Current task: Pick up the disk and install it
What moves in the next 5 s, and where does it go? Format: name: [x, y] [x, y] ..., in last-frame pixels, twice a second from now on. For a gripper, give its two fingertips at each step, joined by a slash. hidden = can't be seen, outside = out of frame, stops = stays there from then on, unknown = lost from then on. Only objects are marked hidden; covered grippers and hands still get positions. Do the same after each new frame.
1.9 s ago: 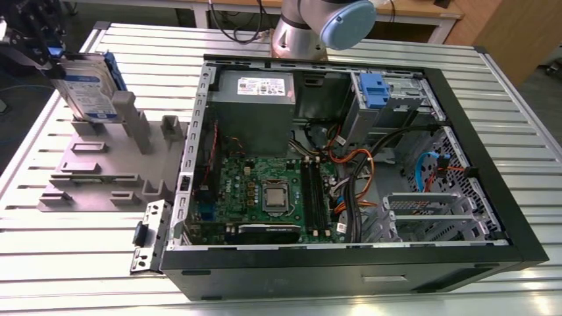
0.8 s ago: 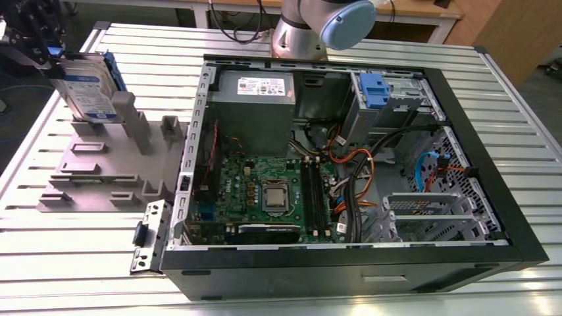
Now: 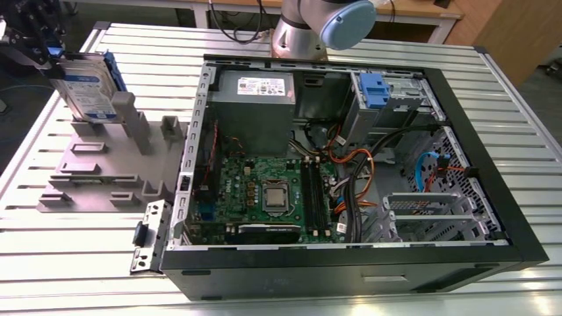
black robot gripper: [58, 76]/[64, 67] [58, 76]/[64, 66] [57, 76]/[64, 66] [57, 76]/[63, 66] [56, 73]/[62, 63] [54, 71]/[61, 61] [54, 70]/[60, 61] stops

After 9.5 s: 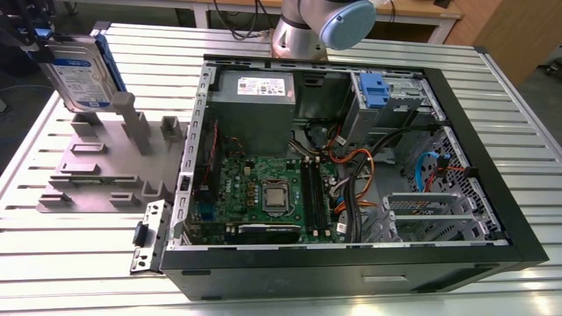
hard disk in blue caddy: [86, 76] [86, 76] [86, 75] [86, 75] [85, 75] [84, 72] [83, 70] [82, 69] [82, 67] stops
black robot gripper: [47, 60]/[53, 50] [46, 59]/[52, 49] [46, 58]/[52, 49] [45, 58]/[52, 48] [45, 57]/[51, 47] [43, 54]/[49, 45] [41, 52]/[47, 42] [40, 51]/[46, 41] [39, 49]/[45, 40] stops

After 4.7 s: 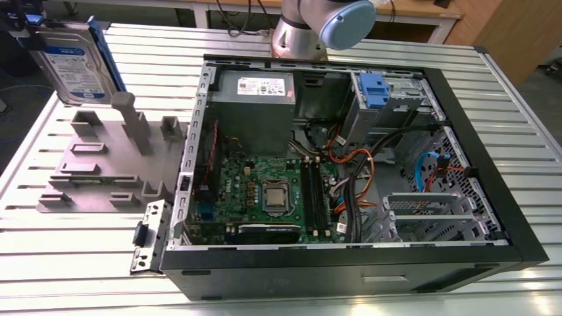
hard disk in blue caddy: [81, 66] [79, 63] [78, 61] [76, 58] [73, 54] [69, 47] [65, 39] [60, 30] [55, 21] [49, 11] [47, 8]
black robot gripper: [38, 47]/[44, 38] [36, 45]/[42, 35] [34, 42]/[40, 32] [32, 38]/[38, 29] [28, 33]/[34, 24] [22, 25]/[29, 15] [15, 15]/[22, 7] [8, 5]/[15, 2] outside outside outside

